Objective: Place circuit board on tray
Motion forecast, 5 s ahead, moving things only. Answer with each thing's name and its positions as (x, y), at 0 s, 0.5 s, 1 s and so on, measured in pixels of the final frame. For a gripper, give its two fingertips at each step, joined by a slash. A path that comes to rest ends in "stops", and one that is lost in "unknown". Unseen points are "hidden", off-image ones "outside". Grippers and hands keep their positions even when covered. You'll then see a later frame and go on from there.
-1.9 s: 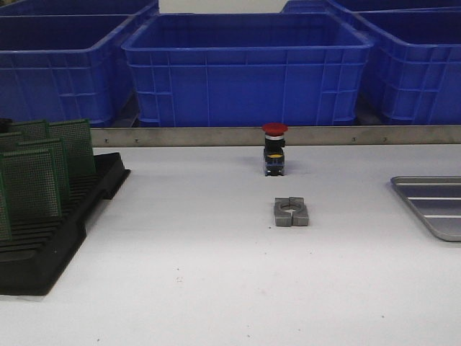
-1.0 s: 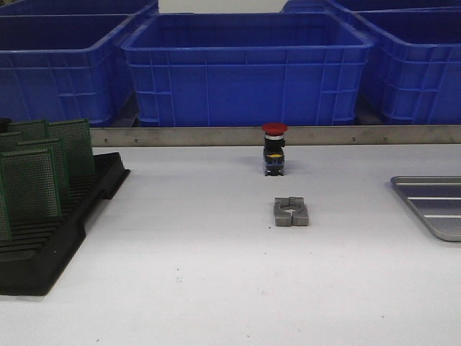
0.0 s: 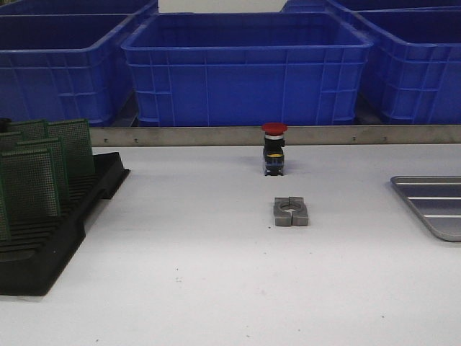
green perforated circuit board: (2, 208) (2, 208) (2, 208) (2, 202) (2, 189) (64, 148) (143, 112) (182, 98) stops
robot's left gripper: outside outside outside outside outside (48, 144)/(48, 144) (185, 115)/(185, 115) (193, 109)/(193, 109) stops
robot's right gripper: outside outside outside outside outside outside outside outside outside outside (325, 65)/(344, 47)

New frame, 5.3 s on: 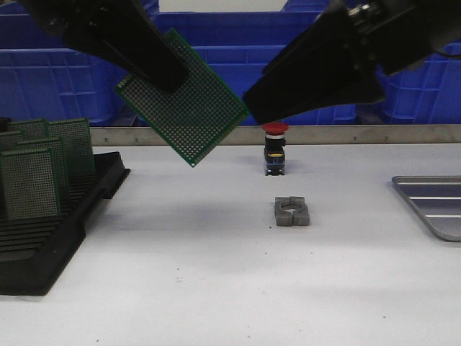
green perforated circuit board: (182, 98) (182, 98) (183, 97) (272, 117) (402, 152) (445, 184) (445, 202) (444, 208) stops
green perforated circuit board: (31, 185) (31, 185) (31, 185) (31, 185) (31, 185) (31, 185) (31, 185) (31, 185) (31, 185) (27, 180) (40, 157)
robot's left gripper: (194, 108)/(194, 109) (194, 108)/(194, 108) (206, 92)/(206, 96) (201, 85)/(207, 98) (201, 83)/(208, 96) (201, 83)/(208, 96) (167, 108)/(165, 135) (56, 125)/(38, 162) (44, 157)/(26, 193) (41, 189)/(26, 214) (32, 165)/(31, 166)
robot's right gripper: (230, 105)/(250, 85) (175, 122)/(186, 112) (177, 115)/(178, 115) (247, 125)/(247, 125) (413, 155)/(414, 155) (456, 191)/(457, 192) (441, 180)/outside stops

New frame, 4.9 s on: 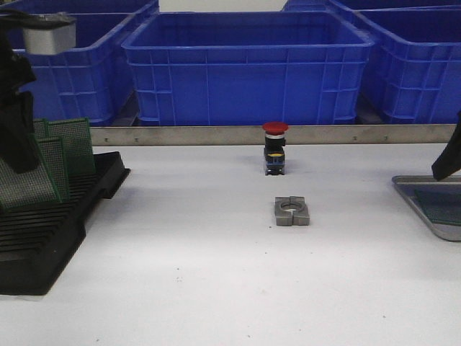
green perforated circuit board: (22, 174) (112, 90) (181, 94) (199, 98) (204, 104) (262, 117) (362, 143) (427, 182) (438, 196) stops
robot's left gripper: (29, 186)/(28, 187) (121, 98)/(121, 98) (201, 99)/(201, 99) (222, 102)/(222, 102) (223, 99)/(222, 105) (195, 83)/(196, 99) (184, 83)/(186, 98) (184, 83)/(186, 98) (178, 84)/(180, 93) (112, 84)/(112, 84) outside
robot's right gripper: (441, 180)/outside (367, 156)/(399, 170) (243, 181)/(254, 164) (190, 122)/(208, 122) (193, 117)/(194, 117) (243, 129)/(243, 129) (395, 155)/(396, 155) (446, 179)/(452, 183) (433, 166)/outside (443, 97)/(443, 97) (426, 62)/(426, 62)

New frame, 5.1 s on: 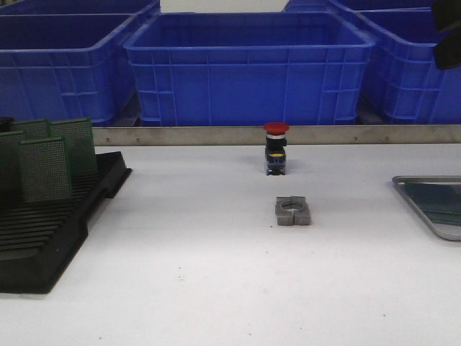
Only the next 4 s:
robot's right gripper: (434, 58)/(434, 58) outside outside stops

